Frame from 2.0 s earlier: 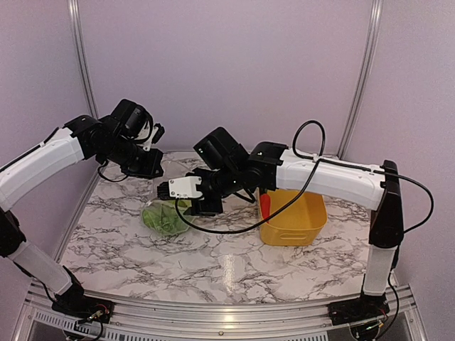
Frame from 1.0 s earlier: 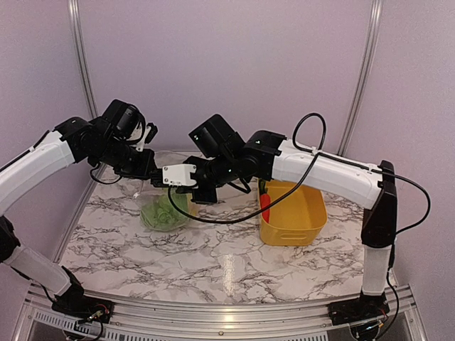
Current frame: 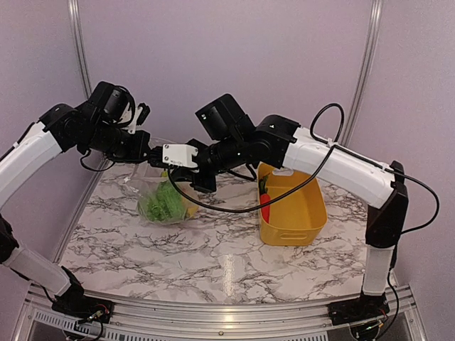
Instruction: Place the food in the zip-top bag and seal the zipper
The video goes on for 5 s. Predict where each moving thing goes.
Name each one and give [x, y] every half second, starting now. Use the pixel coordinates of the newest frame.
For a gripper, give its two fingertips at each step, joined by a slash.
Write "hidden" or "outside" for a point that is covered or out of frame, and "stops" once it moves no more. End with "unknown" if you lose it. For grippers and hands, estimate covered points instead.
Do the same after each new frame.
clear zip-top bag: [165, 184] [168, 197] [170, 203] [169, 197] [169, 195] [169, 196] [169, 197] [171, 199] [173, 200] [176, 199] [182, 195]
toy carrot with green leaves: [264, 203] [264, 203] [264, 203] [264, 203] [264, 203] [264, 203] [264, 203] [265, 205] [275, 177] [269, 126] [220, 118]
green leafy vegetable: [168, 202] [172, 217] [174, 225] [169, 219] [169, 217] [168, 218] [169, 219] [171, 222] [175, 223] [178, 222] [183, 216]
round green fruit: [149, 207] [151, 217] [152, 222] [151, 218] [151, 217] [151, 217] [151, 218] [151, 219] [153, 221] [155, 221] [159, 218]
yellow lemon: [188, 205] [188, 216] [188, 221] [188, 215] [188, 212] [188, 213] [188, 214] [188, 216] [188, 215] hidden hidden
green pear: [168, 183] [172, 199] [174, 208] [171, 203] [170, 201] [170, 202] [171, 202] [173, 204] [174, 205] [177, 205] [180, 201]
robot's left gripper: [151, 156]/[151, 156] [151, 169]/[160, 170] [154, 174]/[154, 174] [157, 161]/[157, 161] [157, 160]/[157, 160] [156, 161]/[156, 161] [156, 163]/[156, 163] [157, 166]/[157, 166] [160, 166]/[160, 166] [168, 166]/[168, 166] [174, 162]/[174, 162]
robot's right gripper: [172, 180]/[172, 180] [177, 183]/[177, 182] [191, 179]/[192, 171] [267, 159]/[277, 151] [270, 182]/[281, 180] [265, 191]/[277, 192] [263, 198]/[274, 200] [260, 199]/[269, 201] [270, 170]/[278, 171] [265, 122]/[272, 121] [215, 111]/[220, 109]

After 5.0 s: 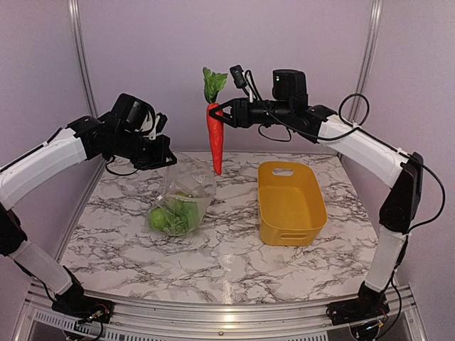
clear zip-top bag: [182, 195] [186, 188] [183, 188] [181, 187] [181, 188] [182, 191] [181, 193] [181, 193] [187, 191] [189, 191] [192, 192]
toy carrot with green leaves: [215, 118] [196, 131] [203, 141] [198, 166] [201, 173] [201, 182] [196, 187] [198, 188] [205, 185] [207, 185] [208, 181]
green leafy vegetable: [183, 215] [190, 203] [188, 200] [181, 197] [180, 200] [181, 200] [180, 200] [183, 202] [186, 204] stops
round green fruit: [159, 218] [167, 212] [167, 211] [164, 210] [164, 211] [162, 211] [161, 211] [164, 212] [168, 217] [169, 219] [172, 218]
green pear: [180, 201] [181, 195] [178, 193] [171, 190] [170, 192] [169, 192] [169, 191] [169, 191] [173, 196] [175, 198] hidden
robot's left gripper: [175, 161]/[175, 161] [180, 152]/[180, 152] [175, 150]/[175, 150] [168, 148]/[168, 148] [172, 151]/[172, 151] [173, 152]/[173, 152] [176, 154]/[176, 154] stops
robot's right gripper: [211, 112]/[216, 111] [192, 125]/[199, 124] [196, 137]/[204, 134] [192, 155]/[206, 147] [201, 134]/[207, 125] [192, 167]/[193, 165] [184, 171]/[184, 171] [186, 178]/[190, 170] [192, 160]/[198, 139] [216, 186]/[215, 170] [212, 189]/[212, 189]

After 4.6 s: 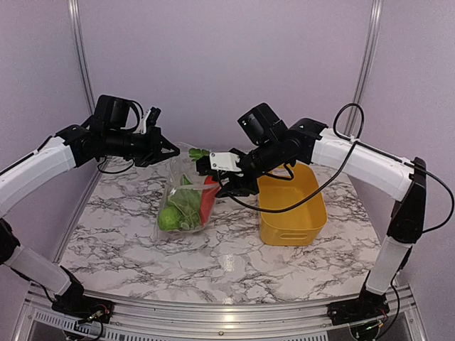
clear zip-top bag: [188, 191] [193, 192] [197, 193] [206, 201] [208, 209] [211, 208] [200, 197] [168, 189] [169, 193] [168, 195] [167, 197]
toy carrot with green leaves: [207, 185] [209, 180] [210, 175] [218, 183] [215, 191] [219, 195] [217, 189] [193, 173] [194, 176] [194, 179] [193, 182]
green leafy vegetable: [186, 205] [188, 204] [189, 203] [195, 210] [197, 217] [200, 215] [190, 209] [161, 192] [163, 197] [162, 199] [162, 201]
round green fruit: [169, 219] [173, 217] [177, 215] [184, 217] [186, 223] [188, 221] [175, 216] [144, 205] [146, 210] [145, 213] [145, 215]
yellow lemon: hidden hidden [221, 212] [222, 228] [221, 236] [218, 238] [211, 231] [182, 207] [183, 211] [183, 213] [183, 215]
dark red fruit: hidden hidden [195, 231] [196, 239] [196, 245] [195, 243] [185, 237] [150, 219] [153, 226] [152, 228] [152, 229]
robot's left gripper: [178, 152]/[178, 152] [174, 152]/[181, 148] [130, 161]/[142, 160] [145, 164]/[157, 166] [180, 157]/[189, 162] [196, 164]/[197, 164] [170, 147]/[170, 147] [169, 156]/[169, 156] [165, 160]/[165, 160] [162, 168]/[162, 168] [162, 169]/[162, 169]
robot's right gripper: [217, 196]/[215, 180] [210, 181]/[210, 181] [204, 159]/[204, 159] [203, 152]/[203, 152] [204, 164]/[204, 164] [211, 171]/[211, 171] [225, 157]/[225, 148] [238, 139]/[241, 127] [228, 148]/[231, 138] [210, 155]/[213, 142] [210, 154]/[211, 150]

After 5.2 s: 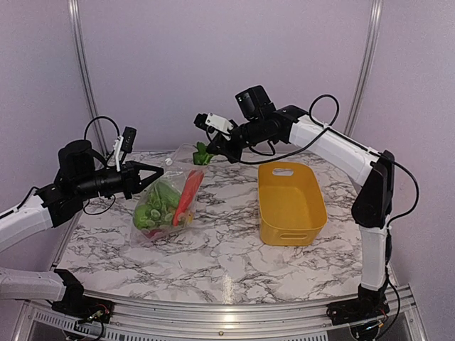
toy carrot with green leaves: [193, 183] [190, 170] [191, 170] [195, 181] [198, 182] [200, 179] [198, 181] [193, 186] [189, 184] [186, 186] [181, 190]
yellow lemon: [183, 216] [182, 216] [181, 215] [182, 219] [182, 221] [183, 221] [181, 222] [180, 224] [181, 223] [178, 221] [174, 221]
robot's left gripper: [162, 171]/[162, 171] [162, 171]/[162, 171] [162, 171]/[162, 171] [162, 171]/[162, 171] [162, 171]/[162, 171] [162, 171]/[162, 171] [162, 171]/[162, 171] [163, 173]/[163, 173] [162, 172]/[162, 172] [157, 170]/[157, 170] [153, 173]/[153, 173]
robot's right gripper: [207, 152]/[207, 152] [191, 145]/[191, 145] [188, 155]/[188, 155] [183, 172]/[183, 170] [198, 171]/[202, 160] [213, 162]/[219, 156] [203, 171]/[210, 164] [195, 179]/[201, 175] [186, 178]/[189, 175] [176, 180]/[177, 172] [170, 195]/[170, 187]

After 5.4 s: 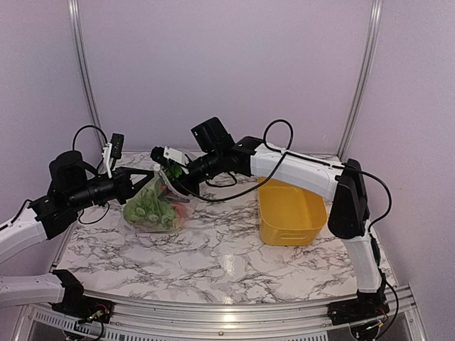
clear zip-top bag: [159, 203] [162, 201] [162, 202] [159, 203] [157, 204] [157, 203] [158, 199] [159, 205] [156, 206] [157, 205] [171, 204]
toy carrot with green leaves: [178, 195] [178, 195] [177, 195] [174, 196] [172, 198] [176, 197] [180, 195] [167, 204] [156, 208] [156, 207] [168, 203]
robot's left gripper: [153, 174]/[153, 174] [153, 174]/[153, 174] [153, 174]/[153, 174] [153, 173]/[153, 173] [154, 175]/[154, 175] [150, 175]/[150, 175] [150, 176]/[150, 176] [153, 178]/[153, 178] [155, 183]/[155, 183] [150, 178]/[150, 178] [148, 181]/[148, 181]
robot's right gripper: [161, 198]/[164, 180] [173, 183]/[176, 166] [175, 194]/[176, 190] [176, 179]/[177, 173] [166, 199]/[166, 193] [169, 198]/[171, 181] [182, 184]/[184, 167] [177, 193]/[177, 192] [152, 202]/[153, 198] [161, 201]/[167, 195] [180, 187]/[184, 176]

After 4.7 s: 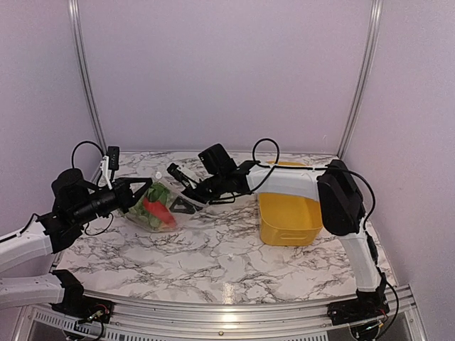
clear zip-top bag: [159, 205] [179, 203] [185, 203] [184, 205] [189, 203] stops
toy carrot with green leaves: [159, 207] [175, 200] [181, 203] stops
green leafy vegetable: [149, 210] [169, 210] [175, 209] stops
robot's right gripper: [173, 208]/[179, 202] [182, 188]/[184, 175] [174, 196]/[175, 192] [188, 200]/[188, 200] [181, 173]/[181, 158] [160, 180]/[161, 165] [155, 171]/[157, 159] [156, 173]/[157, 165] [155, 174]/[156, 165] [156, 172]/[157, 166] [154, 173]/[154, 169]

